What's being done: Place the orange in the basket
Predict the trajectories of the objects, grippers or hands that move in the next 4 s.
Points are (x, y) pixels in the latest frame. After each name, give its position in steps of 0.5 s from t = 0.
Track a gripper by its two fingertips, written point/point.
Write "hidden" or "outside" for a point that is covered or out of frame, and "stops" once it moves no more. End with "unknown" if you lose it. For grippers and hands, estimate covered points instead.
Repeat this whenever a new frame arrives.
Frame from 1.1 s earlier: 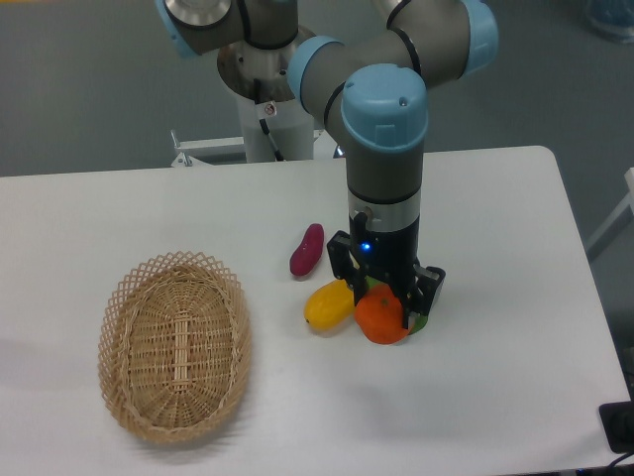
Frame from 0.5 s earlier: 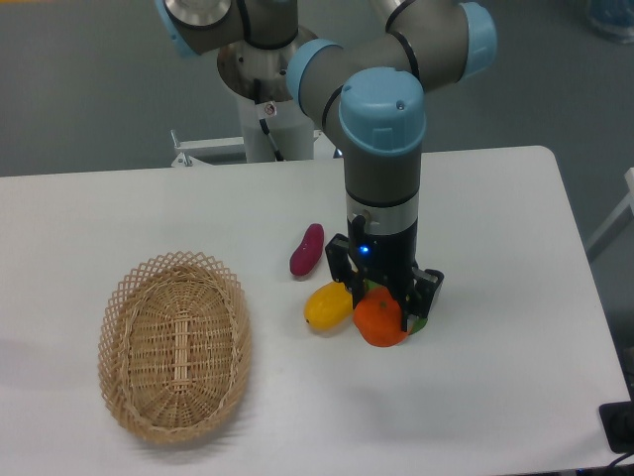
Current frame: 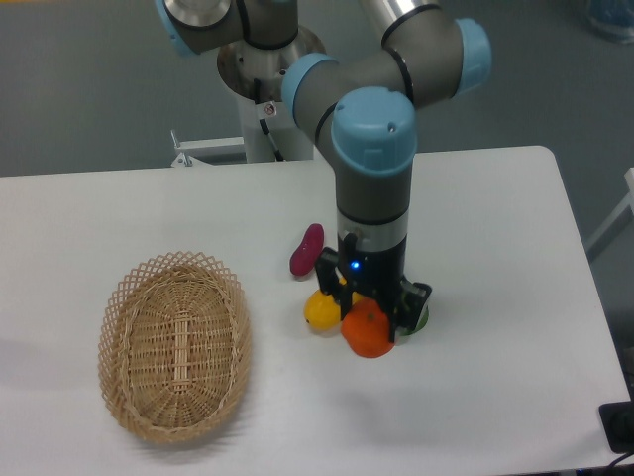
orange: (369, 329) (283, 346) (204, 362) (181, 373) (177, 371) stops
gripper: (388, 337)/(349, 320) (309, 351)/(268, 337) (218, 370)/(182, 356) (197, 378)/(163, 362) (198, 377)/(165, 361) (192, 376)/(162, 358) (195, 377)/(155, 353) (193, 373)/(146, 346) (207, 366)/(163, 336)

